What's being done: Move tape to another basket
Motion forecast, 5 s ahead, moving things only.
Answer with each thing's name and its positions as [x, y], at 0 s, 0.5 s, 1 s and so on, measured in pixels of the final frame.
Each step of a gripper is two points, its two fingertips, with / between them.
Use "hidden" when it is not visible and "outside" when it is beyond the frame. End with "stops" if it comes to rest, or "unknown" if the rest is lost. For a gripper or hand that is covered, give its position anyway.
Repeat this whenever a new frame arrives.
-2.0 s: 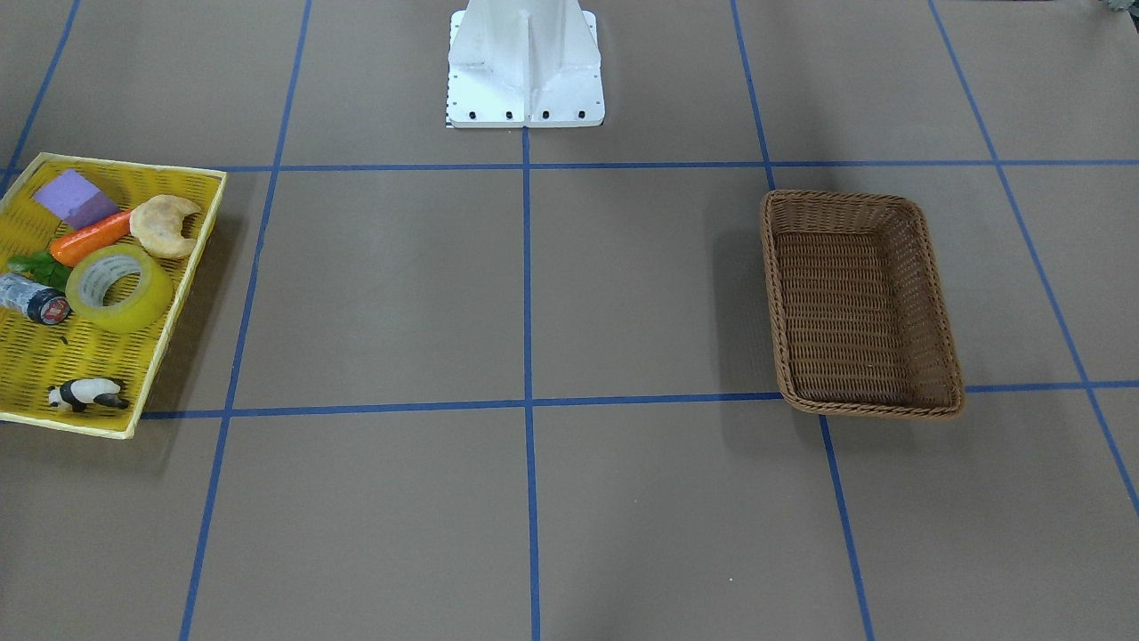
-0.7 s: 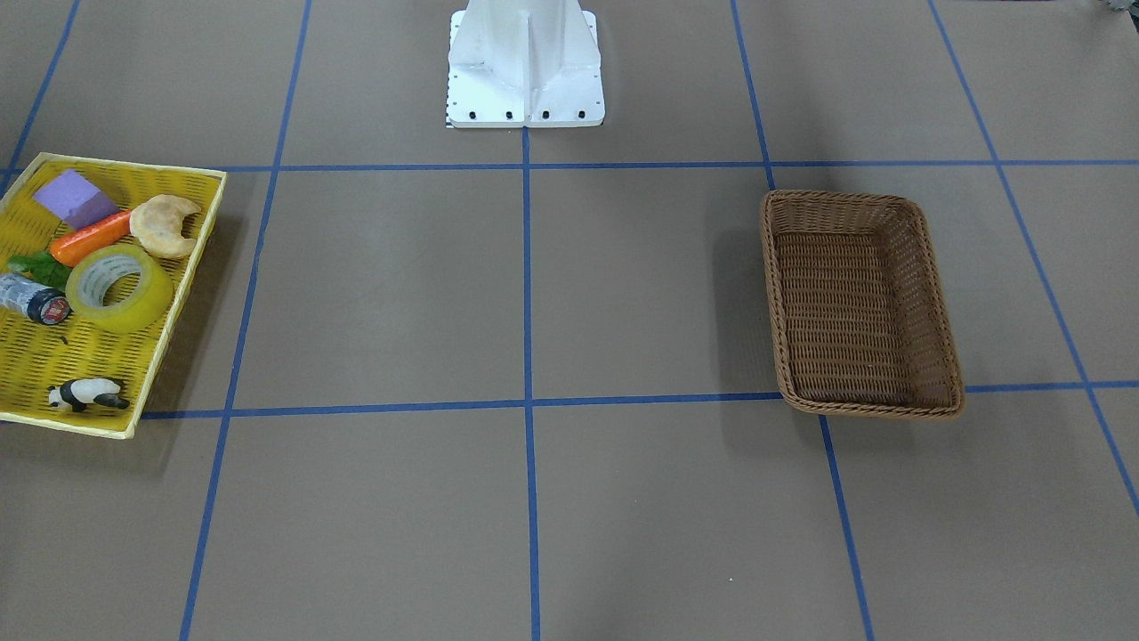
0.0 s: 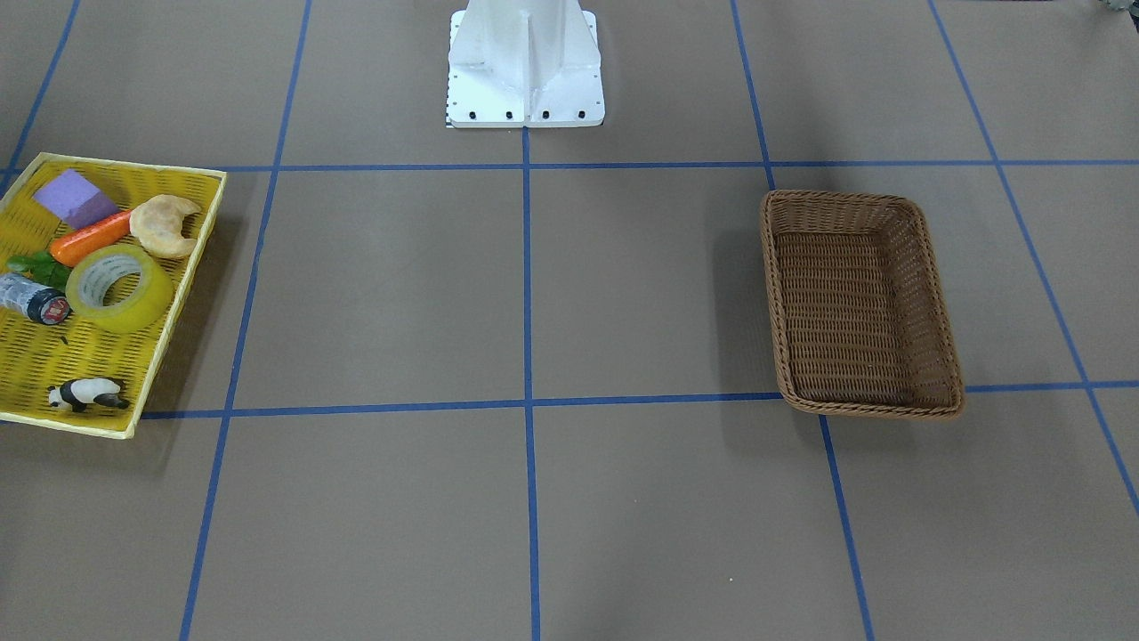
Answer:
robot's right gripper: outside outside outside outside [66, 288]/[2, 337] [99, 292]/[43, 341] [111, 292]/[58, 340] [117, 291]/[66, 337] [116, 287]/[65, 332] [111, 296]/[76, 326] [104, 305]/[92, 316]

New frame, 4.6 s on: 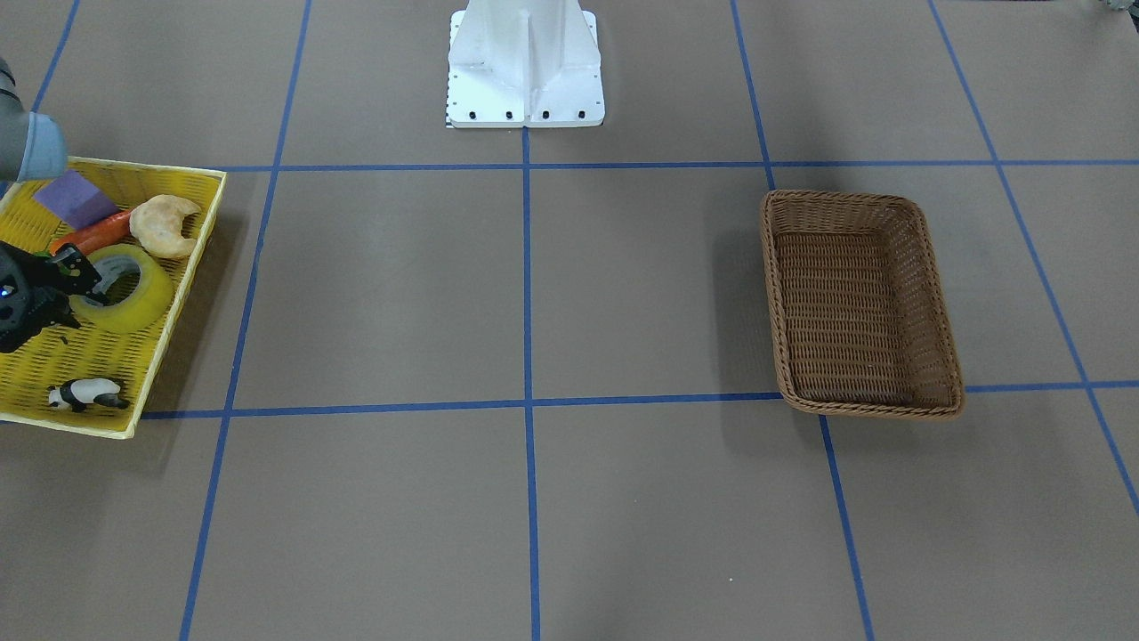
yellow tape roll: [119, 288] [112, 276] [104, 264] [126, 287] [162, 327] [234, 313] [307, 296] [382, 276] [460, 220] [506, 177] [551, 134]
robot's left gripper: outside outside outside outside outside outside outside [1054, 322]/[1054, 290] [889, 276]/[901, 236] [707, 208]/[711, 160] [650, 157]/[655, 104]
robot's right gripper: [108, 299]/[81, 323] [104, 302]/[92, 313] [82, 284]/[69, 296] [88, 305]/[72, 316] [132, 344]/[114, 353] [239, 358]/[225, 365] [311, 333]/[301, 340] [370, 294]/[362, 301] [453, 242]/[446, 251] [515, 194]/[508, 206] [542, 159]/[535, 172]

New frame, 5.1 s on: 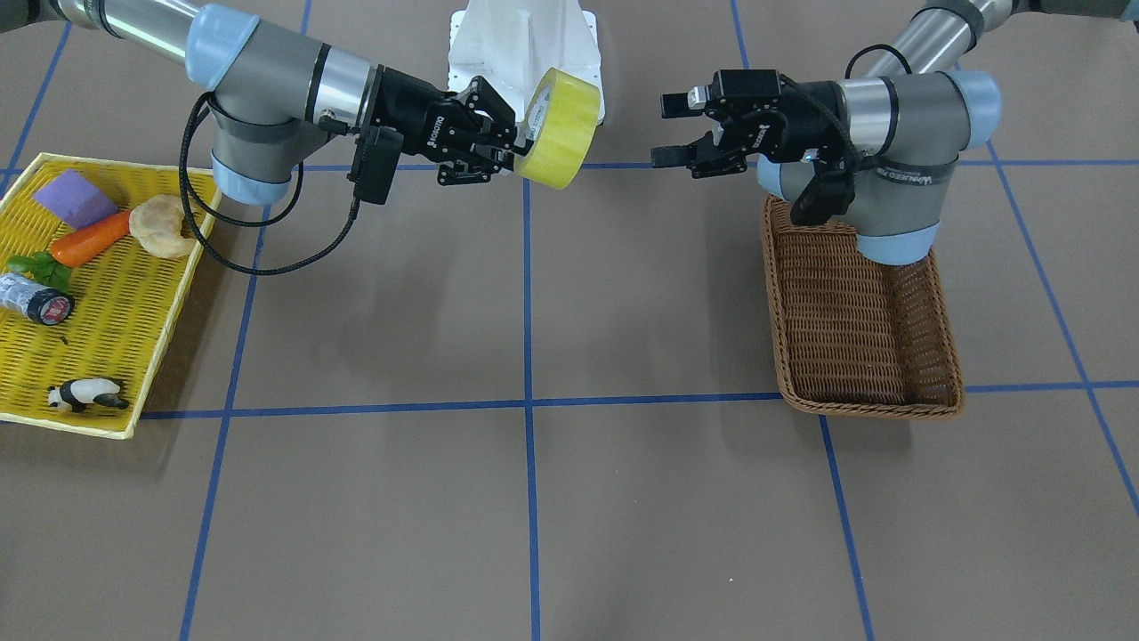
yellow tape roll: [557, 128] [569, 111] [577, 102] [580, 100] [579, 101] [579, 103] [583, 107] [588, 110] [589, 110] [610, 131] [675, 195]
robot's left gripper: [644, 153]/[649, 99] [606, 125]/[612, 71] [595, 117]/[602, 63] [586, 108]/[590, 64] [579, 104]/[581, 65] [573, 96]/[574, 74] [572, 95]/[573, 77] [571, 92]/[572, 77] [572, 90]/[572, 78] [575, 96]/[576, 84] [627, 167]/[627, 155]
robot's right gripper: [545, 156]/[538, 169] [561, 136]/[553, 150] [566, 130]/[559, 144] [568, 128]/[561, 142] [569, 127]/[562, 140] [569, 127]/[560, 144] [579, 106]/[556, 149] [577, 101]/[550, 153] [549, 118]/[521, 169] [494, 145]/[464, 196] [394, 225]/[355, 273]

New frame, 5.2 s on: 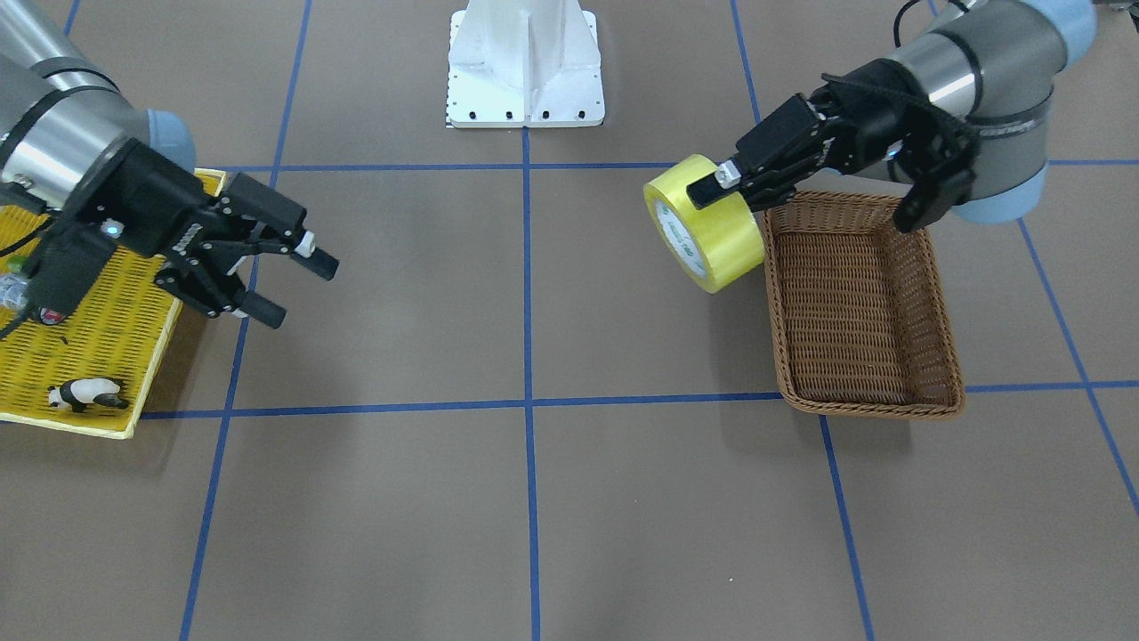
yellow tape roll: [703, 223] [796, 240] [844, 251] [892, 262] [894, 279] [867, 296] [863, 301] [860, 305] stops
robot's left gripper: [679, 199]/[678, 186] [806, 208]/[796, 196] [919, 245]/[903, 239] [936, 270]/[919, 270] [854, 279]/[839, 281] [850, 306]/[835, 308] [863, 304]/[830, 310] [939, 282]/[871, 291] outside/[1070, 261] outside outside
robot's right gripper: [333, 273]/[285, 318] [130, 384]/[59, 419] outside outside outside [5, 304]/outside outside outside outside outside outside

